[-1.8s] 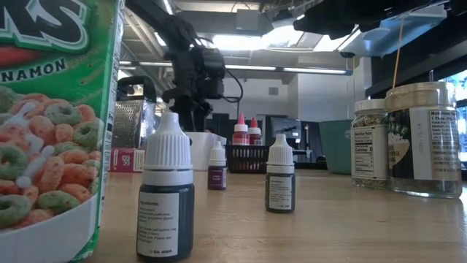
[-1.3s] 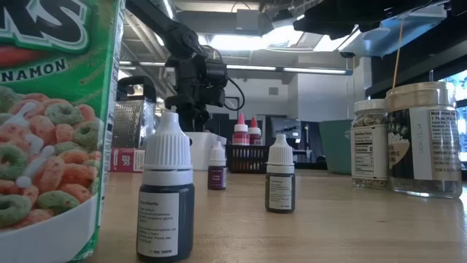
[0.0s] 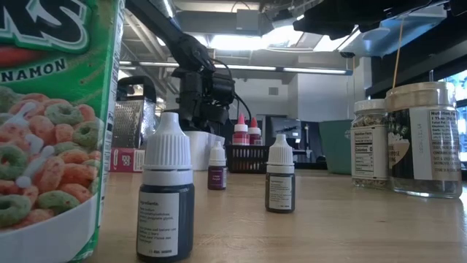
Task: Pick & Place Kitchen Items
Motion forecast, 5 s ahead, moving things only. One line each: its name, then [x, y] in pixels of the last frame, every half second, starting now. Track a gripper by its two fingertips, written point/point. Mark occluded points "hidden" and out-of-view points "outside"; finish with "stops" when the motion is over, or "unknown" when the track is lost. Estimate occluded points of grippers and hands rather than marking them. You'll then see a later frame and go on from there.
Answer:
green spice jar with black lid: hidden hidden [198, 134] [193, 98] [191, 40] [209, 7] hidden hidden hidden hidden hidden
robot's left gripper: [191, 162]/[185, 162] [193, 154]/[188, 154] [199, 135]/[194, 135] [202, 103]/[197, 103] [205, 11]/[199, 2] outside outside outside outside outside outside
robot's right gripper: [303, 19]/[293, 27] [303, 19]/[293, 27] [301, 20]/[292, 28] [298, 24]/[292, 31] [299, 15]/[291, 25] outside/[287, 11] outside outside outside outside outside

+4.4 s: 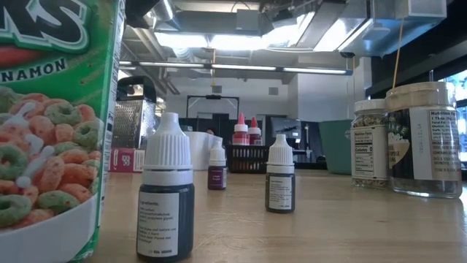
green spice jar with black lid: hidden hidden [248, 1] [250, 18] [253, 39] stops
robot's left gripper: outside outside outside outside outside/[217, 11] outside/[218, 22] [246, 11]/[239, 43] [249, 16]/[243, 47] [251, 23]/[243, 54] stops
robot's right gripper: outside outside outside [258, 18]/[263, 33] [253, 35]/[260, 50] stops

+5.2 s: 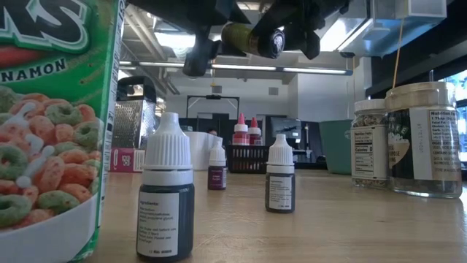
green spice jar with black lid: [252, 40] [252, 39] [247, 32] hidden hidden hidden hidden hidden hidden [276, 2] [261, 9]
robot's left gripper: [251, 28]/[245, 52] [247, 32]/[244, 51] [231, 38]/[233, 54] [224, 21]/[229, 26] outside outside outside outside outside outside outside
robot's right gripper: [253, 35]/[259, 51] [251, 31]/[258, 51] [257, 21]/[263, 36] [266, 11]/[276, 18] outside outside outside outside outside outside [248, 0]/[253, 7]

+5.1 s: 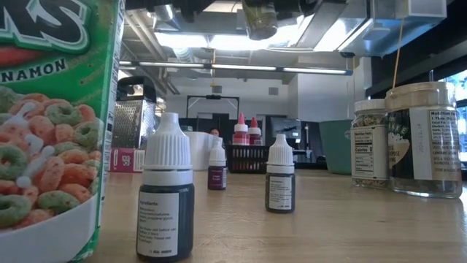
green spice jar with black lid: [258, 10] [257, 11] [257, 12] [257, 12] [257, 11] [256, 12] [257, 15] [244, 12] [218, 35] [189, 73] [170, 99]
robot's left gripper: outside outside outside outside outside outside outside outside [218, 6]/outside [190, 57]/[199, 53] [169, 85]/[178, 82]
robot's right gripper: [246, 2]/[251, 8] [244, 3]/[249, 10] [244, 3]/[249, 10] [244, 4]/[249, 11] [243, 3]/[247, 10] [243, 4]/[247, 11] [244, 9]/[253, 20] [262, 22]/[272, 24] [271, 24]/[281, 22] stops

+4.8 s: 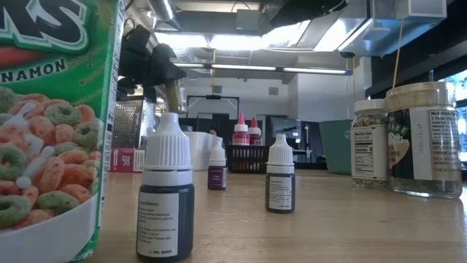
green spice jar with black lid: [172, 94] [167, 108] hidden hidden hidden hidden hidden hidden hidden hidden hidden
robot's left gripper: [176, 76]/[185, 72] [171, 93]/[181, 90] [172, 111]/[183, 109] [174, 119]/[185, 117] [177, 123]/[188, 122] [178, 119]/[191, 119] [184, 87]/[196, 86] [187, 69]/[197, 70] [194, 76]/[201, 83] [141, 104]/[126, 107] [130, 133]/[114, 135]
robot's right gripper: [271, 26]/[282, 24] [269, 27]/[279, 25] [269, 27]/[278, 27] [269, 27]/[278, 27] [269, 27]/[278, 27] [269, 27]/[278, 27] [269, 27]/[277, 28] [269, 27]/[276, 28] [269, 28]/[276, 29] [267, 26]/[275, 28] [263, 29]/[269, 33]

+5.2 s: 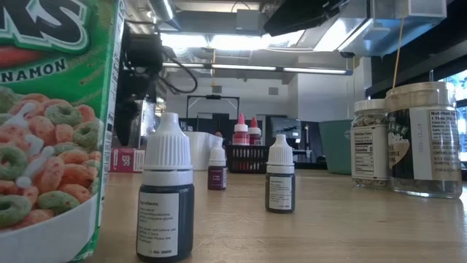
pink cardboard food box: [129, 160] [129, 160] [129, 160] [127, 161] [127, 161] [127, 161] [128, 157] [129, 152] [136, 119] [154, 76] hidden
robot's left gripper: [126, 144]/[110, 145] [125, 150]/[108, 149] [125, 150]/[108, 148] [122, 150]/[111, 148] [119, 156]/[110, 154] [118, 155]/[114, 154] [123, 155]/[122, 155] [119, 145]/[119, 145] [126, 104]/[126, 104] [155, 52]/[154, 52] outside
robot's right gripper: [264, 31]/[270, 35] [264, 31]/[270, 35] [264, 31]/[270, 35] [264, 31]/[270, 35] [264, 31]/[270, 35] [264, 31]/[270, 35] [265, 31]/[270, 35] [265, 31]/[270, 35] [261, 16]/[262, 28] stops

